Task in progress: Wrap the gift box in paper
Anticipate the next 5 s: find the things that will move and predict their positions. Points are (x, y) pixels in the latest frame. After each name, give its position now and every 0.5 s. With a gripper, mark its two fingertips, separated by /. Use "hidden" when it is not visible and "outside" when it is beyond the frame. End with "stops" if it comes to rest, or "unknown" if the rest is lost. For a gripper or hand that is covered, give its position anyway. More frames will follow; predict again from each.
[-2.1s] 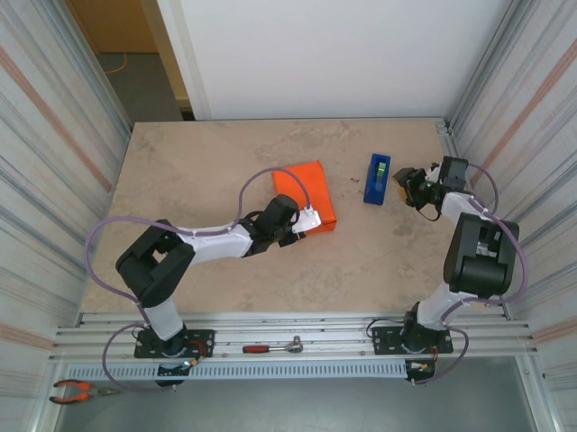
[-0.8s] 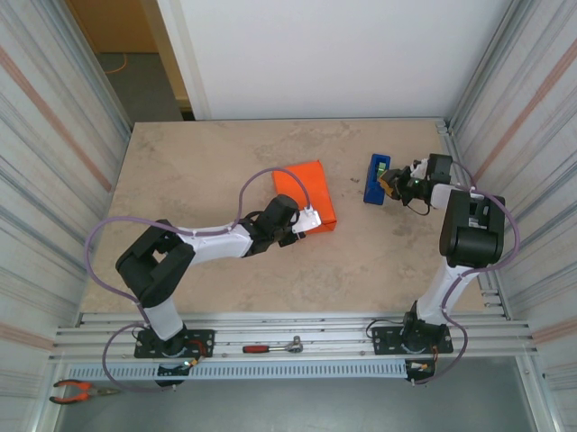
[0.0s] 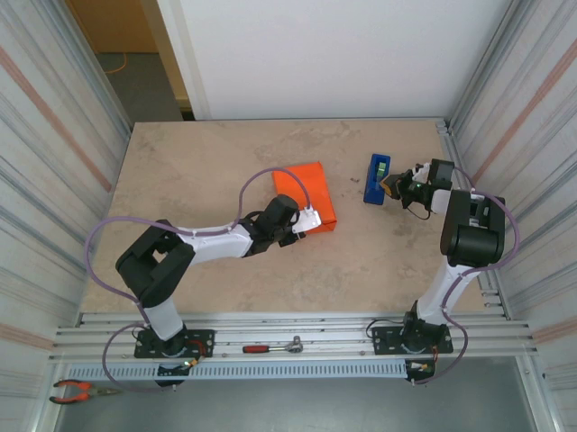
piece of clear tape: (377, 186) (377, 186) (377, 188) (375, 193) (374, 195) (373, 195) (372, 198) (368, 202) (347, 217) (330, 230) (323, 233)
robot's right gripper: (381, 182)/(381, 182) (382, 173)/(382, 173) (380, 186)/(380, 187) (378, 194)/(378, 194) (377, 196)/(377, 196) (376, 196)/(377, 197) (374, 196)/(374, 196) (371, 202)/(371, 202) (351, 211)/(351, 212) (328, 235)/(329, 235) (323, 228)/(323, 229)

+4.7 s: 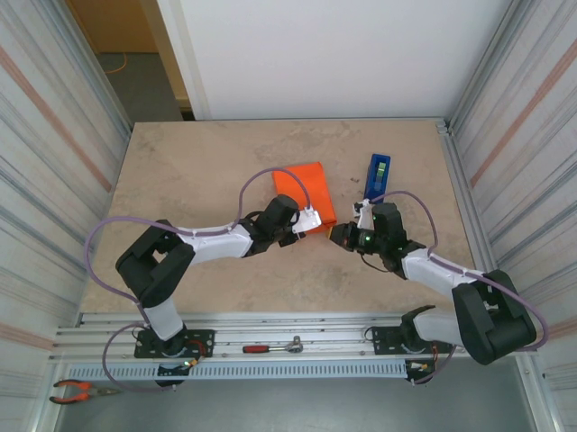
robot's right gripper: (327, 233)/(327, 233) (321, 227)/(322, 227) (318, 226)/(319, 226) (318, 225)/(318, 226) (315, 223)/(316, 223) stops

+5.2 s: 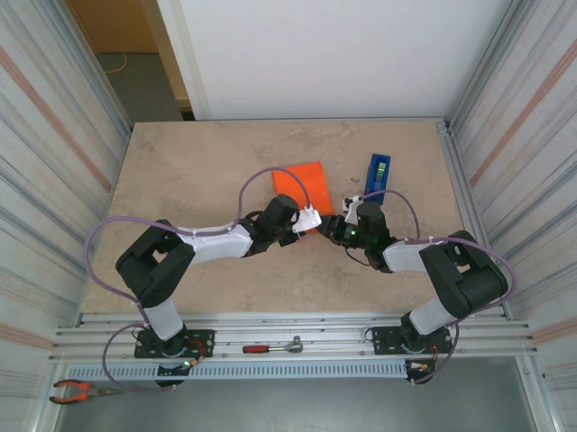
robot's right gripper: (314, 222)/(318, 225) (319, 222)/(324, 226) (326, 228)/(326, 228) (318, 228)/(318, 228) stops

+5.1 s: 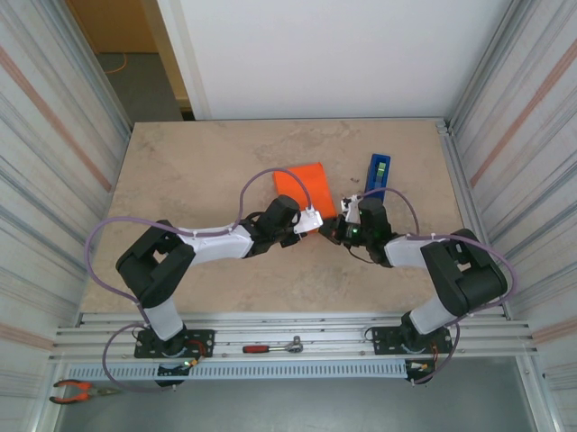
robot's left gripper: (298, 214)/(303, 226) (298, 214)/(303, 226) (298, 214)/(303, 226) (296, 214)/(302, 230) (275, 182)/(293, 198) (249, 184)/(273, 193) (242, 182)/(267, 188) (246, 171)/(272, 176) (248, 167)/(273, 170) (258, 166)/(278, 161) (263, 183)/(282, 173)
robot's right gripper: (316, 226)/(316, 227) (314, 222)/(314, 223) (317, 220)/(317, 220) (328, 209)/(328, 209) (320, 208)/(321, 209) (311, 217)/(311, 218) (315, 199)/(316, 200) (309, 218)/(309, 218) (313, 208)/(316, 210) (333, 174)/(340, 180) (318, 191)/(325, 198)

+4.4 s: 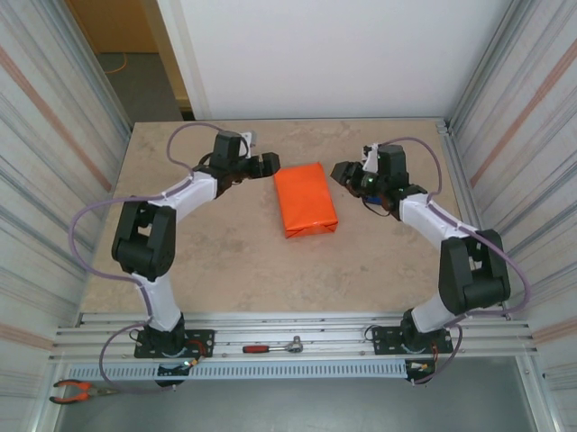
robot's left gripper: (255, 165)/(276, 162) (262, 182)/(281, 172) (274, 185)/(282, 180) (284, 169)/(284, 169) (291, 171)/(291, 171) (287, 189)/(287, 189) (272, 186)/(287, 196) (250, 183)/(275, 194) (252, 193)/(277, 204) (265, 198)/(290, 212) (269, 190)/(295, 203)
robot's right gripper: (330, 172)/(337, 178) (320, 190)/(327, 197) (320, 189)/(327, 197) (338, 175)/(345, 183) (352, 166)/(360, 176) (336, 165)/(351, 175) (318, 174)/(337, 180) (307, 184)/(330, 185) (305, 198)/(327, 196) (304, 198)/(326, 196) (309, 181)/(337, 186)

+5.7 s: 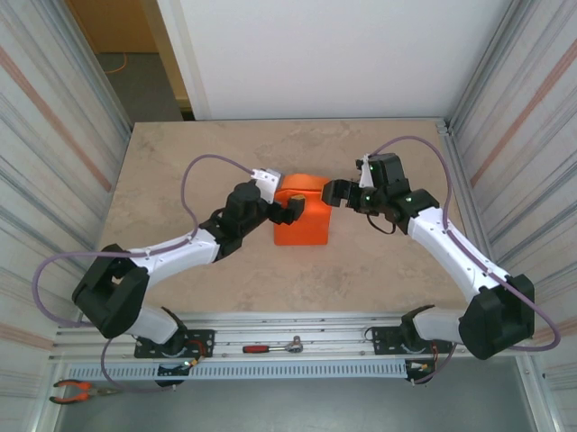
robot's left gripper: (273, 184)/(301, 197) (270, 183)/(300, 195) (268, 182)/(298, 195) (250, 172)/(282, 179) (266, 190)/(290, 198) (277, 186)/(284, 189) (285, 185)/(285, 185) (246, 165)/(272, 170) (265, 188)/(289, 195) (276, 196)/(288, 199) (274, 196)/(284, 199)
robot's right gripper: (325, 193)/(352, 199) (313, 197)/(339, 199) (315, 195)/(340, 198) (314, 195)/(339, 199) stops

